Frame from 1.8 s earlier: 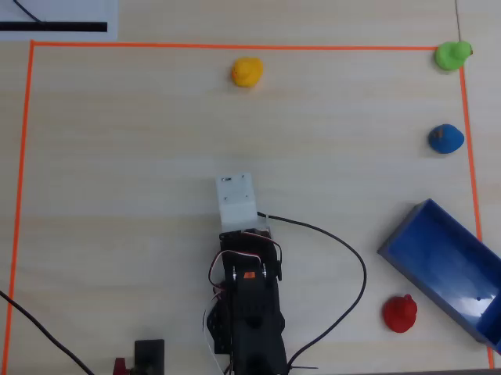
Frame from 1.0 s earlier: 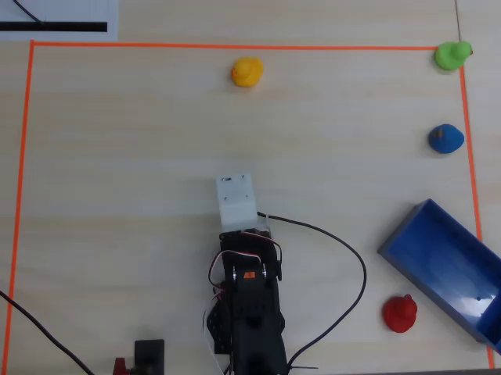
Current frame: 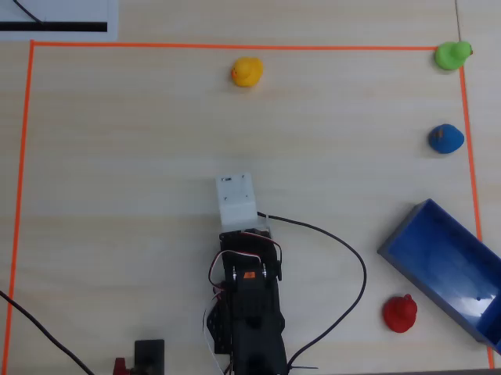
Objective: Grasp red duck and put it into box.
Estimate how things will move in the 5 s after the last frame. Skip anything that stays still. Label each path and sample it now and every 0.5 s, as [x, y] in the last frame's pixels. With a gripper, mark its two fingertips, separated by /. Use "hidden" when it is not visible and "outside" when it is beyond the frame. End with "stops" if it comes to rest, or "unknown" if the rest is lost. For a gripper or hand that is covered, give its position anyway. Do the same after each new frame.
gripper: [244, 231]/[244, 231] [244, 231]/[241, 232] [244, 230]/[244, 231] [269, 196]/[268, 196] [395, 187]/[392, 183] [434, 319]/[435, 290] [397, 347]/[398, 316] [404, 327]/[401, 293] [410, 324]/[408, 291] [404, 320]/[401, 289] [403, 323]/[401, 296]

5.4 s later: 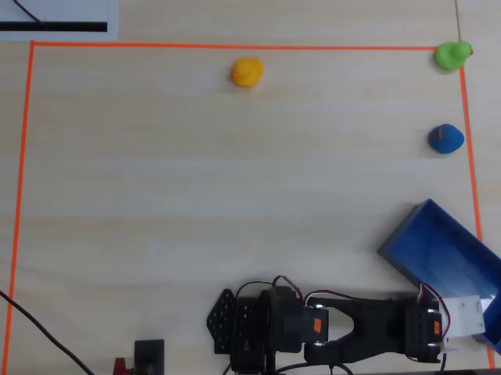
gripper: [401, 323]/[400, 317] [435, 326]/[435, 320] [465, 302]/[466, 297] [467, 262]/[466, 257] [441, 265]/[441, 260] [476, 258]/[478, 239] [435, 205]/[434, 200] [278, 202]/[278, 202] [243, 223]/[243, 223] [243, 230]/[243, 230] [243, 232]/[243, 232]

